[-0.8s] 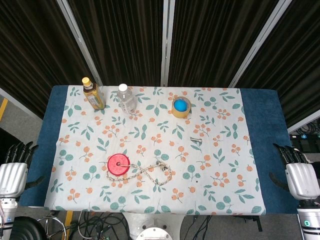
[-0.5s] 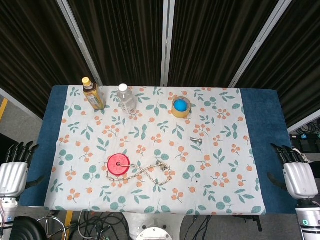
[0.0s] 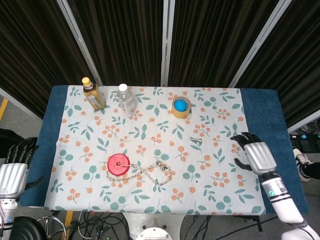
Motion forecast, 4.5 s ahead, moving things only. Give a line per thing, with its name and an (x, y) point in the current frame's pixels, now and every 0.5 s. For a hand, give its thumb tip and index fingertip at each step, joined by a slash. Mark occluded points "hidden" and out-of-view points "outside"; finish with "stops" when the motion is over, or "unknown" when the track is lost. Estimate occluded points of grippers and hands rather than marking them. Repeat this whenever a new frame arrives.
silver metal bolt: (196, 140) (196, 140) (196, 141) (196, 142) (196, 143) (198, 143) (202, 142) (205, 141) stops
right robot hand: (235, 159)/(230, 139) (198, 145)/(193, 133) (195, 145)/(192, 138) (193, 145)/(192, 141) (193, 145)/(192, 142) (196, 144)/(194, 141) (201, 144)/(199, 141) (204, 143)/(203, 140) (206, 142)/(204, 139) (207, 142)/(204, 136)

